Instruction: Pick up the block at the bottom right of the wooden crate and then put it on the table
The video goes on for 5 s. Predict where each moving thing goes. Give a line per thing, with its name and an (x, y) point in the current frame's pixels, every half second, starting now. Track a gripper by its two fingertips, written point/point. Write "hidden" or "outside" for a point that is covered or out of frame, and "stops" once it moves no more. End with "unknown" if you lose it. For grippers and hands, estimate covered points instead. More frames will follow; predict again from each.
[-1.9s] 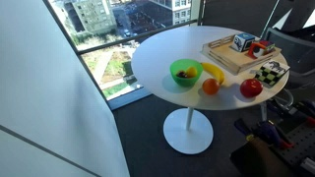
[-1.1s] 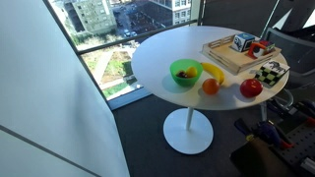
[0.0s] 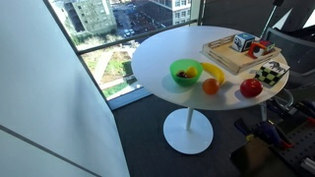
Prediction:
gripper: outside/(276, 6) (279, 4)/(262, 11) (283, 9)/(265, 13) (287, 16)/(269, 20) (286, 18)/(270, 23) (286, 17)/(269, 22) (286, 19)/(269, 24) (287, 21)/(270, 26) (287, 24)/(270, 29) (279, 30)/(264, 35) (274, 34)/(260, 40)

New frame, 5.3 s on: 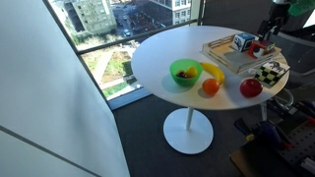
multicolored soft block with red ring: (261, 49) (261, 49) (261, 49) (261, 49) (261, 49) (261, 49) (264, 46) (265, 40) (259, 36) (251, 35) (246, 36)
gripper: (274, 35)/(260, 41) (272, 37)/(259, 43) (269, 39)/(257, 44) (270, 40)/(258, 45) (270, 43)/(258, 48) (267, 45)/(259, 49) (270, 42)/(264, 45) (272, 33)/(266, 36) (265, 29)/(259, 32) (256, 30)/(249, 33) (252, 31)/(245, 33)

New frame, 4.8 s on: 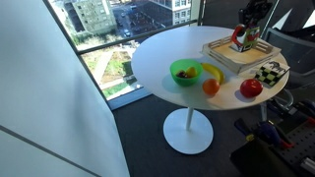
multicolored soft block with red ring: (246, 36) (246, 36) (246, 36) (240, 36) (231, 37) (222, 40) (218, 42) (215, 45) (212, 47) (208, 53) (207, 56)
gripper: (252, 30)/(245, 32) (252, 31)/(245, 33) (252, 31)/(244, 33) (247, 31)/(240, 33) (236, 31)/(229, 34) (226, 34)/(220, 37) (221, 38)/(215, 40) (219, 41)/(213, 43) (219, 42)/(210, 45) (223, 38)/(208, 44) (229, 32)/(214, 37)

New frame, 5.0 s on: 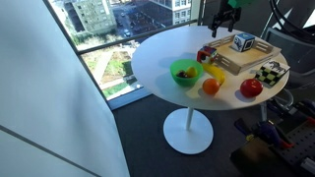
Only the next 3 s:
gripper: (229, 32)/(214, 37) (239, 22)/(222, 28) (253, 11)/(235, 17) outside/(249, 6) outside outside outside

